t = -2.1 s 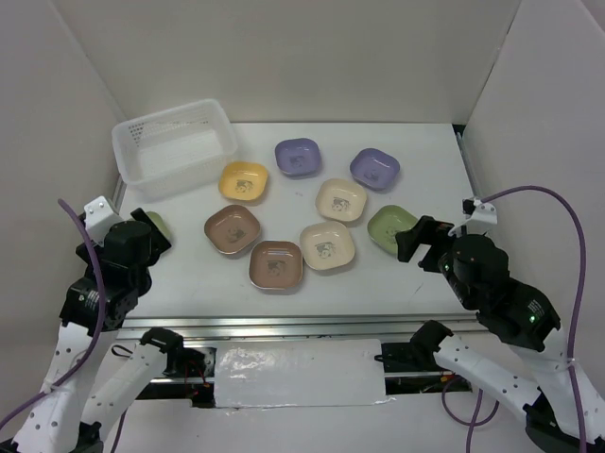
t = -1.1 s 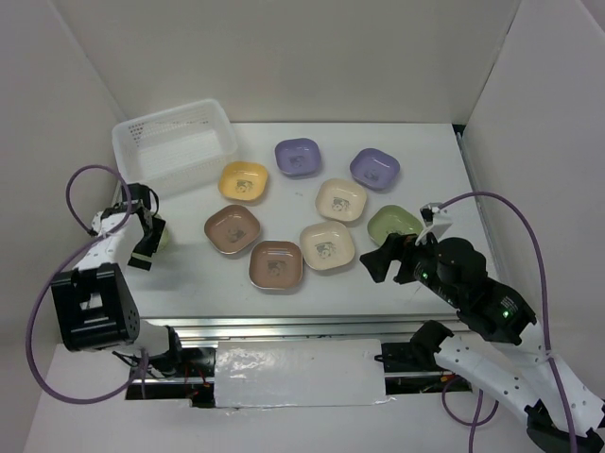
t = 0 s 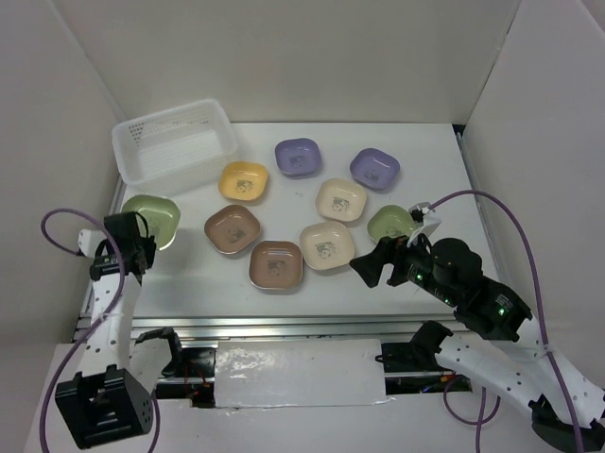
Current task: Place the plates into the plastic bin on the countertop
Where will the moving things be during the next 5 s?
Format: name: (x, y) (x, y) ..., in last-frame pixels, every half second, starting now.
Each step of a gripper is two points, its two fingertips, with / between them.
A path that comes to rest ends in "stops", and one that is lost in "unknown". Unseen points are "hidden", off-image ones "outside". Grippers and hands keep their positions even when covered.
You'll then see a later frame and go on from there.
green square plate: (150, 222) (186, 106) (183, 140) (183, 148) (183, 148) (183, 148) hidden hidden (183, 148) hidden hidden
brown square plate: (233, 229) (233, 229) (233, 229) (233, 229) (233, 229) (234, 228) (195, 148) (184, 139) (184, 133) (181, 149) hidden
robot's left gripper: (150, 248)/(150, 248) (171, 123)/(171, 123) (161, 158)/(174, 148) (153, 144)/(181, 125) (197, 249)/(223, 231) (213, 241)/(215, 240) (174, 163)/(174, 163) (166, 138)/(166, 138) (163, 130)/(163, 130) (149, 136)/(172, 117) (218, 192)/(247, 183)
robot's right gripper: (349, 258)/(377, 251) (339, 251)/(369, 245) (335, 251)/(364, 245) (339, 246)/(368, 240) (340, 250)/(368, 247) (339, 252)/(367, 249) (339, 251)/(367, 249) (332, 257)/(359, 253) (327, 262)/(354, 257) (322, 262)/(350, 256) (330, 251)/(359, 247)

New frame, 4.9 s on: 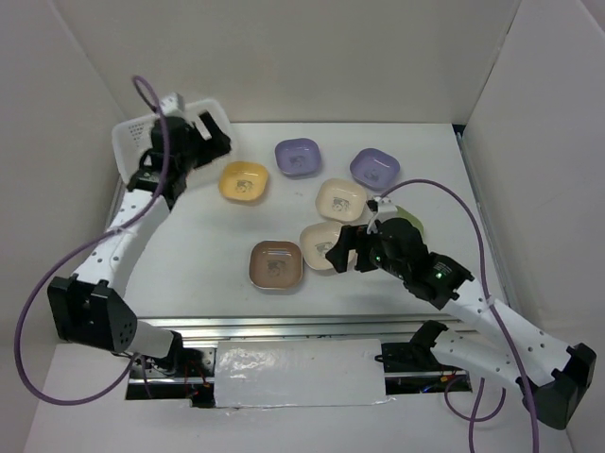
brown square plate: (276, 265) (273, 264) (239, 227) (173, 132) (166, 120) (178, 146) (180, 148) (180, 148) (180, 148) (180, 148) hidden
cream square plate: (327, 245) (327, 245) (327, 245) (327, 245) (327, 245) (327, 245) (327, 245) (323, 244) (268, 216) (190, 147) (180, 147)
robot's left gripper: (199, 152)/(228, 139) (226, 259)/(254, 256) (234, 254)/(234, 254) (147, 154)/(147, 154) (149, 133)/(150, 133) (154, 146)/(173, 125) (275, 216)/(305, 210) (296, 249)/(302, 248) (235, 198)/(235, 198) (166, 144)/(166, 144) (153, 151)/(173, 131)
robot's right gripper: (327, 253)/(356, 248) (339, 249)/(367, 246) (343, 251)/(371, 248) (330, 249)/(358, 246) (321, 251)/(350, 249) (322, 243)/(351, 241) (348, 229)/(376, 231) (361, 234)/(389, 237) (353, 232)/(381, 235) (335, 232)/(363, 233) (331, 233)/(359, 233)

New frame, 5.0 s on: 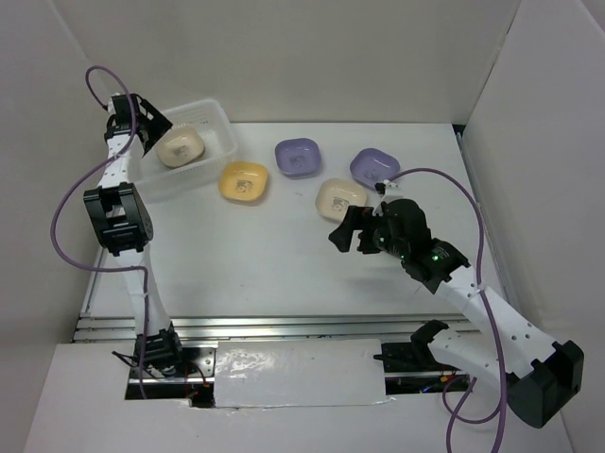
yellow square plate: (243, 181) (243, 181) (243, 181) (242, 171) (234, 137) (167, 121) (180, 147) (180, 147) (180, 147) (180, 147) hidden
cream square plate: (341, 200) (341, 200) (341, 200) (341, 200) (341, 200) (341, 200) (341, 200) (341, 201) (340, 204) (264, 191) (177, 145)
robot's left gripper: (150, 147)/(169, 126) (227, 186)/(253, 168) (231, 209)/(247, 186) (239, 202)/(239, 202) (210, 142)/(211, 142) (148, 136)/(148, 136) (158, 143)/(181, 126) (312, 169)/(342, 172) (310, 206)/(318, 207) (238, 174)/(238, 174) (163, 165)/(163, 165)
robot's right gripper: (331, 234)/(359, 234) (332, 231)/(359, 231) (337, 232)/(363, 231) (338, 235)/(365, 233) (342, 235)/(368, 233) (339, 237)/(365, 235) (338, 237)/(365, 236) (370, 225)/(397, 230) (382, 229)/(408, 236) (378, 229)/(403, 235) (361, 233)/(388, 238)

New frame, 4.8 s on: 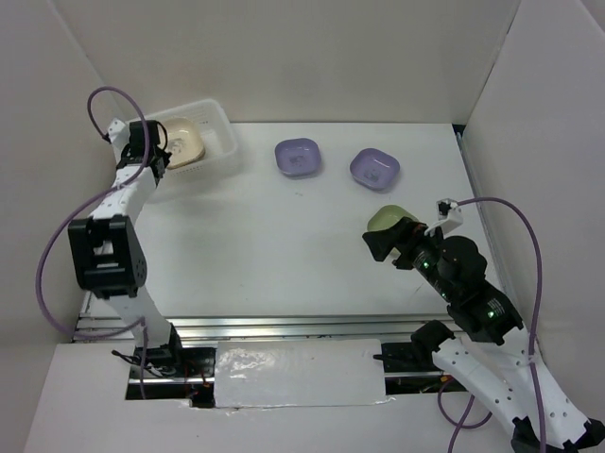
green square plate: (395, 229) (395, 229) (395, 229) (395, 229) (378, 221) (250, 162) (178, 136) (178, 145) stops
purple square plate: (298, 157) (298, 157) (298, 157) (298, 157) (298, 157) (298, 157) (298, 157) (298, 157) (298, 157) (297, 156) (283, 139)
robot's left gripper: (158, 161)/(158, 161) (150, 167)/(166, 143) (243, 158)/(271, 143) (346, 228)/(374, 231) (369, 228)/(369, 228) (241, 148)/(241, 148) (164, 153)/(167, 148) (193, 136)/(217, 114) (264, 157)/(290, 144) (263, 168)/(278, 160) (274, 164)/(274, 164)
robot's right gripper: (364, 231)/(390, 236) (361, 233)/(388, 236) (366, 232)/(392, 235) (400, 236)/(424, 242) (403, 244)/(428, 249) (387, 238)/(413, 243) (371, 239)/(397, 242) (368, 234)/(394, 237) (369, 234)/(396, 237) (365, 240)/(391, 242) (366, 238)/(392, 240)

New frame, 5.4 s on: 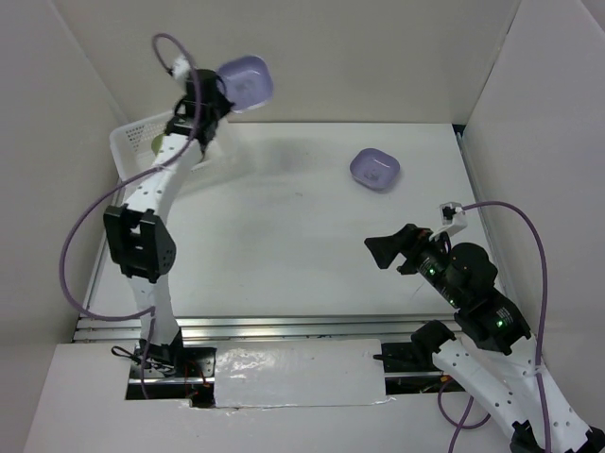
purple square plate: (245, 84) (168, 119) (177, 145) (177, 145) (177, 145) (177, 145) (177, 145) (177, 145) (177, 145) (177, 145) hidden
purple square plate: (374, 169) (374, 169) (374, 169) (374, 169) (372, 170) (351, 182) (303, 188) (258, 170) (181, 134) (176, 141) (176, 143)
robot's left gripper: (221, 101)/(221, 101) (153, 143)/(155, 142) (172, 132)/(199, 114) (247, 189)/(278, 180) (250, 213)/(282, 209) (241, 193)/(272, 186) (272, 189)/(297, 187) (232, 169)/(232, 169) (157, 135)/(157, 135) (138, 133)/(164, 114) (81, 190)/(121, 177)
robot's right gripper: (366, 236)/(392, 238) (370, 235)/(395, 236) (374, 230)/(400, 233) (384, 179)/(407, 197) (385, 175)/(392, 181) (376, 193)/(376, 193) (334, 200)/(334, 200) (330, 204)/(360, 213) (333, 237)/(361, 243) (334, 222)/(365, 223) (418, 223)/(448, 219)

